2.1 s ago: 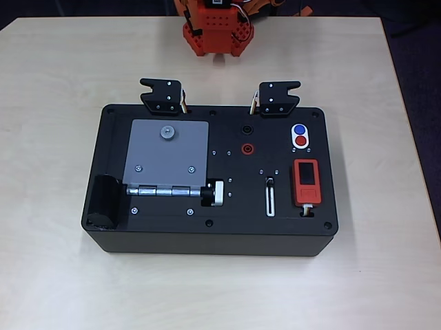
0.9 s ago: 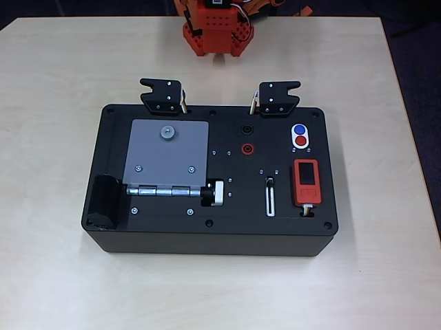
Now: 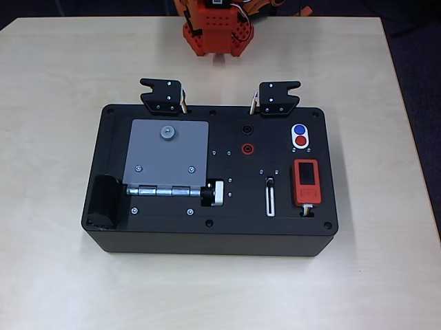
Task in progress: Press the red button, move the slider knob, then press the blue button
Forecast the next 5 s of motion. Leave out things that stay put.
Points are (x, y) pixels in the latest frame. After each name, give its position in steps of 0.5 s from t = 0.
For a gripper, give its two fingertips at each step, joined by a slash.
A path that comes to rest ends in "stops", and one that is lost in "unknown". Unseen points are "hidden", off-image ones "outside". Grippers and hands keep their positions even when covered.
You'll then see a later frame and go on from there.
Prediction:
gripper: outside outside outside outside outside outside (243, 47)/(240, 48) (254, 64)/(254, 64) (270, 66)/(182, 79) (274, 46)/(158, 64) (284, 64)/(174, 74)

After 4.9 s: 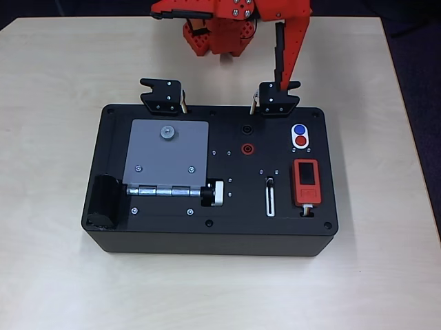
gripper: (280, 60)/(170, 70) (294, 90)/(185, 96) (301, 101)/(192, 106) (314, 109)/(206, 115) (313, 111)/(206, 116) (303, 115)/(199, 118) (306, 115)/(202, 119) (306, 118)/(203, 123) (306, 120)/(204, 125) (308, 115)/(203, 121) (307, 115)/(196, 128)

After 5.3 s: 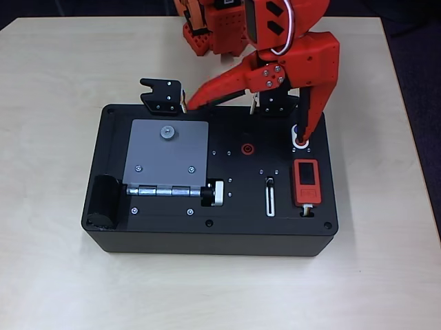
black slider knob: (270, 181) (270, 181) (270, 181) (270, 181) (270, 182) (270, 184) (270, 188) (271, 195) (271, 203) (271, 206) (271, 209)
gripper: (303, 124)/(204, 135) (285, 149)/(280, 149) (280, 144)/(280, 144) (283, 160)/(283, 160) (283, 170)/(283, 170) (279, 175)/(279, 175) (278, 181)/(278, 181) (275, 189)/(275, 189) (273, 197)/(273, 197) (271, 204)/(271, 204) (273, 205)/(273, 205)

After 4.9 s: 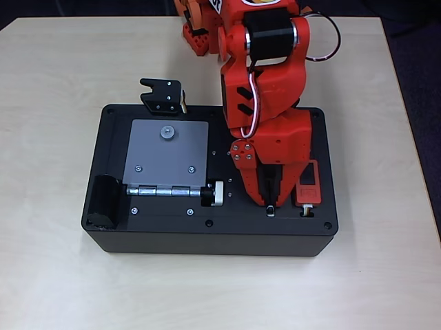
gripper: (272, 206)/(272, 206) (283, 188)/(283, 188) (284, 167)/(284, 167) (304, 175)/(304, 175) (317, 170)/(226, 175) (319, 133)/(201, 136) (313, 102)/(203, 99) (307, 90)/(203, 89) (306, 93)/(203, 92) (307, 100)/(206, 99) (301, 104)/(202, 101)

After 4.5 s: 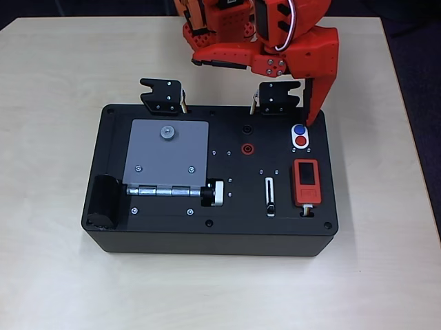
gripper: (307, 100)/(206, 99) (301, 104)/(202, 101) (301, 106)/(203, 104) (301, 107)/(203, 106) (301, 107)/(203, 107) (300, 102)/(199, 102) (302, 103)/(198, 108) (295, 131)/(279, 132) (293, 132)/(292, 133) (284, 123)/(284, 123) (279, 93)/(279, 93)

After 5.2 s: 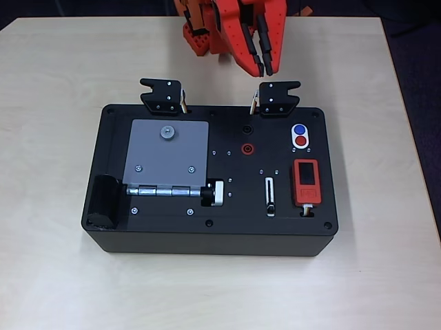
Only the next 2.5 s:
gripper: (271, 79)/(271, 79) (253, 80)/(253, 80) (247, 60)/(247, 60) outside outside outside

